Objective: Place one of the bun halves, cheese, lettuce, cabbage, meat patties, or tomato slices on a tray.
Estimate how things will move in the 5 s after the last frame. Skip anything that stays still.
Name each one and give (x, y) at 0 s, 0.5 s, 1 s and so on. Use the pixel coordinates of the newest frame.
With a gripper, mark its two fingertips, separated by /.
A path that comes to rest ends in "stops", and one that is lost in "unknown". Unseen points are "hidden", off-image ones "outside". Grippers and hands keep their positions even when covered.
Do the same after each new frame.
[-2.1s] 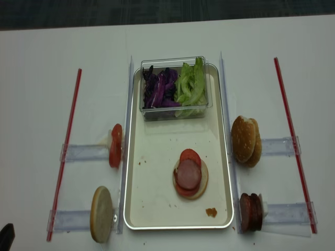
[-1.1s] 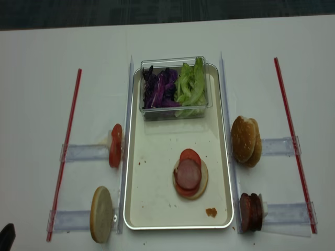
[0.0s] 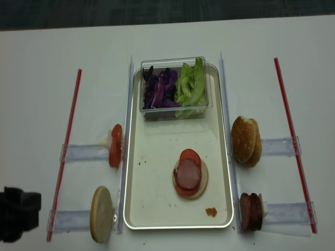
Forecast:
black robot gripper: (36, 222)/(17, 235) (49, 122)/(28, 127) (63, 70)/(35, 72) (76, 68)/(50, 69) (84, 66)/(61, 67) (96, 67)/(73, 67) (118, 67)/(95, 66) (143, 68)/(121, 67) (161, 76)/(140, 76) (167, 84)/(147, 84) (166, 92)/(148, 93)

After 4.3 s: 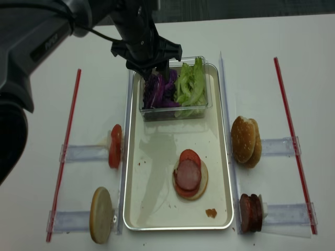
purple cabbage strip: (159, 91) (159, 91) (158, 91) (156, 91) (155, 91) (154, 88) (153, 83) (154, 70) (164, 68) (176, 69) (177, 94)
black robot gripper: (167, 81)/(147, 81) (167, 89)/(148, 89) (165, 94)/(149, 95) (161, 95)/(150, 95) (158, 96)/(151, 96) (156, 92)/(151, 92) (155, 88)/(150, 88) (157, 76)/(152, 76) (167, 77)/(163, 77) (182, 80)/(177, 80) (183, 105)/(178, 104)

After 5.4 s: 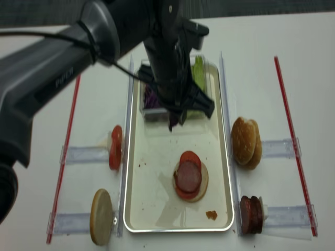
purple cabbage strip: (176, 113) (179, 147) (183, 162) (184, 164) (185, 166) (185, 167) (184, 167) (184, 169) stops
black robot gripper: (182, 124)/(176, 123) (184, 159)/(178, 157) (187, 174)/(181, 172) (190, 175)/(184, 173) (190, 175)/(185, 173) (190, 176)/(185, 174) (190, 178)/(184, 176) (192, 179)/(181, 174) (195, 179)/(178, 172) (196, 176)/(177, 168) (197, 174)/(176, 165)

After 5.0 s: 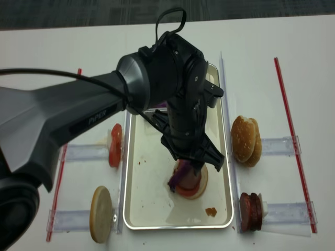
black robot gripper: (197, 174)/(176, 165) (188, 161)/(166, 151) (178, 149)/(156, 138) (163, 128)/(141, 119) (138, 104)/(116, 99) (112, 90)/(89, 88) (85, 82)/(61, 81) (76, 80)/(52, 80) (65, 94)/(38, 94) (49, 133)/(22, 135) (35, 161)/(17, 172)

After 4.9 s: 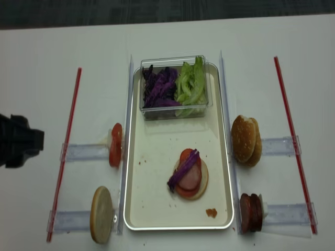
black robot gripper: (37, 154)/(17, 166) (31, 184)/(18, 191) (25, 213)/(19, 215) (23, 221)/(18, 222) (22, 223)/(18, 224) stops

